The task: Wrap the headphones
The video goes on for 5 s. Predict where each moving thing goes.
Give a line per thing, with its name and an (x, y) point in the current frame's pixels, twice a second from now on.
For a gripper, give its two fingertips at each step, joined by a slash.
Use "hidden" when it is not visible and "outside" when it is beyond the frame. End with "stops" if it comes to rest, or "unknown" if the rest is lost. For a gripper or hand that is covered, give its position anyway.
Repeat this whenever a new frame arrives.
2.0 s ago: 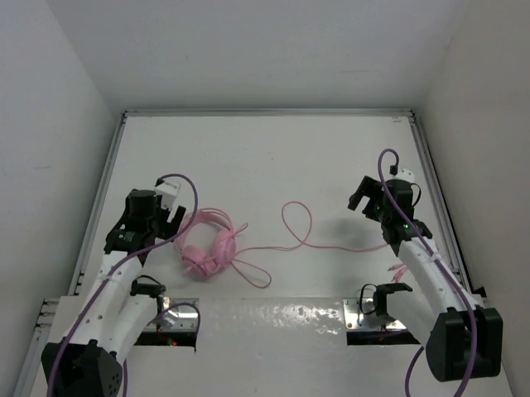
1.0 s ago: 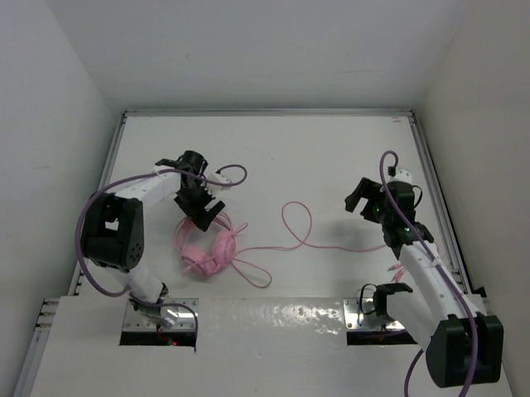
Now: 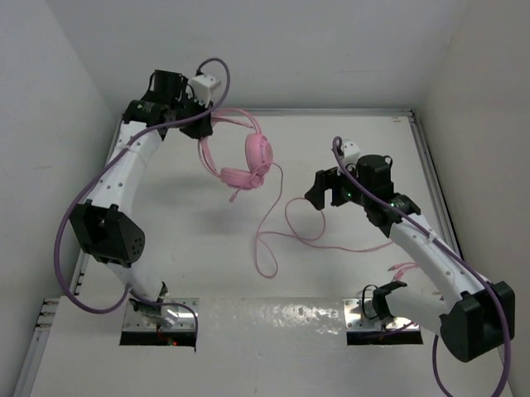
pink headphones with cable: (237, 151) (243, 136) (243, 135) (236, 156) (245, 154) (253, 139) (251, 89) (247, 71) (242, 61) (234, 57) (215, 52)
robot's left gripper: (213, 133)/(213, 134) (215, 121)/(216, 121) (217, 122)/(217, 122) (211, 143)/(212, 143) (223, 149)/(223, 149) (229, 125)/(230, 125) (222, 78)/(223, 79) (215, 63)/(216, 63) (206, 53)/(207, 53) (207, 53)/(208, 53) (191, 53)/(192, 53)
robot's right gripper: (307, 194)/(329, 186) (266, 206)/(284, 193) (283, 175)/(283, 175) (284, 91)/(284, 91) (266, 100)/(266, 100) (288, 117)/(307, 114) (286, 172)/(310, 167) (282, 194)/(304, 188) (270, 198)/(291, 190) (277, 194)/(283, 192) (268, 215)/(268, 215)

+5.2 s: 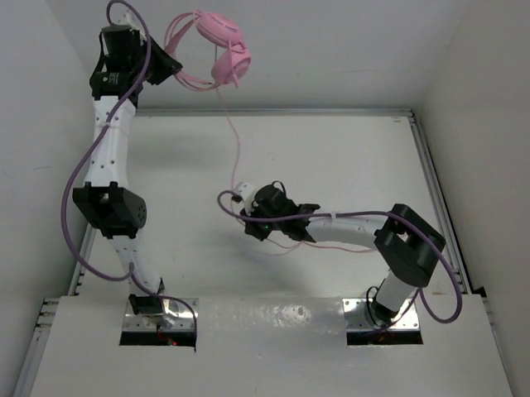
pink headphones with cable: (209, 50) (205, 88) (205, 135) (235, 156) (249, 146) (249, 152) (250, 154) (252, 150) (258, 112) (259, 77) (246, 63)
robot's left gripper: (182, 66)/(183, 65) (165, 90)/(166, 89) (176, 124)/(177, 124) (214, 138)/(215, 138) (225, 129)/(226, 129) (224, 138)/(225, 138) (226, 143)/(227, 143) (229, 131)/(230, 132) (237, 87)/(238, 87) (232, 53)/(233, 53) (225, 54)/(226, 54)
robot's right gripper: (247, 230)/(247, 230) (210, 199)/(210, 199) (243, 146)/(243, 146) (340, 97)/(340, 97) (352, 101)/(352, 101) (343, 52)/(343, 52) (306, 54)/(306, 54) (344, 105)/(344, 105) (296, 133)/(306, 131) (280, 150)/(294, 148) (272, 178)/(272, 178)

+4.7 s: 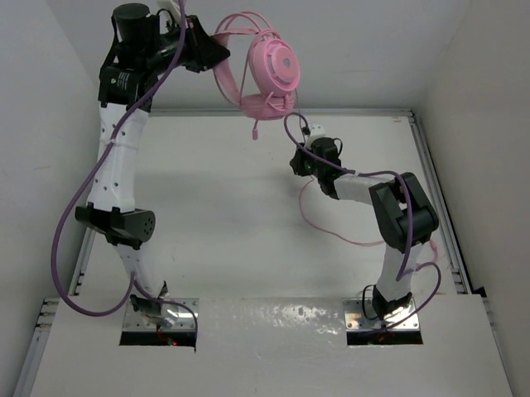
pink headphones with cable: (258, 68) (237, 60) (221, 123) (223, 150) (236, 145) (243, 129) (243, 135) (244, 136) (245, 128) (244, 137) (243, 147)
robot's left gripper: (228, 51)/(229, 51) (211, 56)/(212, 56) (192, 120)/(193, 120) (195, 138)/(195, 138) (215, 134)/(216, 134) (219, 120)/(220, 120) (218, 126)/(219, 126) (222, 136)/(223, 136) (232, 125)/(232, 125) (230, 128)/(231, 128) (218, 139)/(218, 139)
robot's right gripper: (292, 161)/(295, 161) (241, 203)/(241, 203) (208, 193)/(208, 193) (267, 129)/(267, 129) (266, 114)/(266, 114) (215, 171)/(215, 171) (200, 146)/(200, 146) (219, 101)/(219, 101) (197, 125)/(197, 125) (193, 106)/(193, 106) (265, 72)/(265, 72)

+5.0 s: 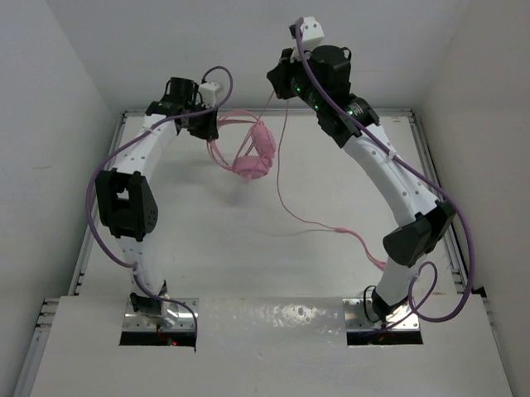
pink headphones with cable: (243, 146) (247, 140) (249, 122) (252, 99) (252, 78) (243, 78) (239, 82) (238, 88) (226, 111) (226, 133) (235, 153)
robot's left gripper: (218, 137)/(218, 137) (224, 129)/(225, 129) (229, 105)/(229, 105) (226, 87)/(227, 87) (223, 68)/(224, 68) (213, 65)/(214, 65) (213, 82)/(214, 82) (214, 81)/(215, 80) (200, 117)/(201, 118) (203, 113)/(204, 114) (218, 128)/(219, 128)
robot's right gripper: (269, 72)/(269, 72) (288, 89)/(288, 89) (288, 141)/(308, 131) (290, 169)/(305, 157) (269, 184)/(286, 176) (251, 205)/(251, 205) (221, 194)/(221, 194) (232, 177)/(232, 177) (222, 201)/(222, 201) (276, 186)/(276, 186) (285, 122)/(285, 122)

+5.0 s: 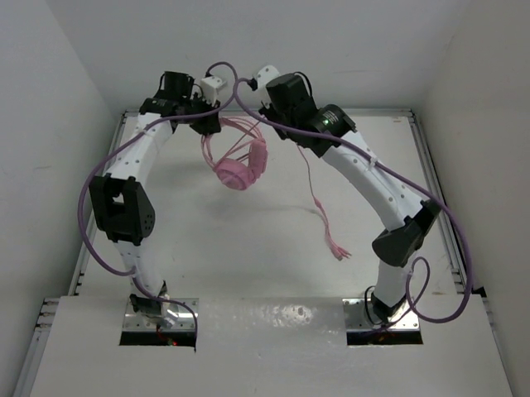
pink headphones with cable: (235, 154) (243, 147) (243, 119) (245, 112) (245, 108) (244, 108) (244, 107) (246, 100) (241, 105) (236, 139) (235, 150)
robot's left gripper: (220, 129)/(221, 130) (231, 118)/(232, 119) (230, 89)/(231, 90) (232, 81)/(232, 82) (232, 79)/(233, 79) (232, 78)/(232, 79) (231, 78)/(231, 78) (233, 73)/(234, 73) (219, 86)/(220, 86) (207, 137)/(208, 137) (220, 127)/(221, 127)
robot's right gripper: (285, 119)/(285, 119) (289, 133)/(301, 128) (273, 164)/(292, 156) (311, 173)/(332, 169) (291, 218)/(305, 204) (278, 201)/(290, 190) (275, 195)/(281, 189) (240, 205)/(240, 205) (203, 203)/(203, 203) (190, 182)/(190, 182) (210, 187)/(210, 187)

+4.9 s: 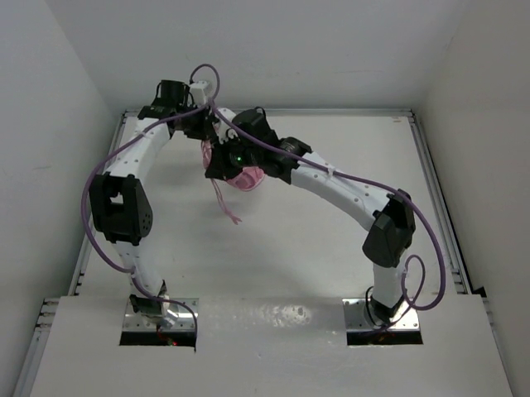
pink headphones with cable: (234, 156) (238, 132) (237, 110) (226, 130) (218, 149) (218, 162) (225, 160) (233, 154) (232, 141) (231, 134) (232, 139)
robot's left gripper: (216, 137)/(217, 137) (229, 119)/(230, 119) (222, 108)/(223, 107) (217, 111)/(218, 111) (207, 133)/(208, 133) (203, 138)/(204, 138) (205, 132)/(206, 132) (220, 130)/(221, 130) (216, 118)/(217, 119) (210, 108)/(211, 109) (211, 107)/(212, 108)
robot's right gripper: (206, 174)/(206, 174) (203, 187)/(203, 187) (221, 214)/(221, 214) (169, 177)/(169, 177) (159, 151)/(159, 151) (217, 125)/(217, 125) (262, 143)/(262, 143) (267, 156)/(287, 147) (272, 123)/(300, 118) (240, 141)/(267, 135) (251, 137)/(263, 136)

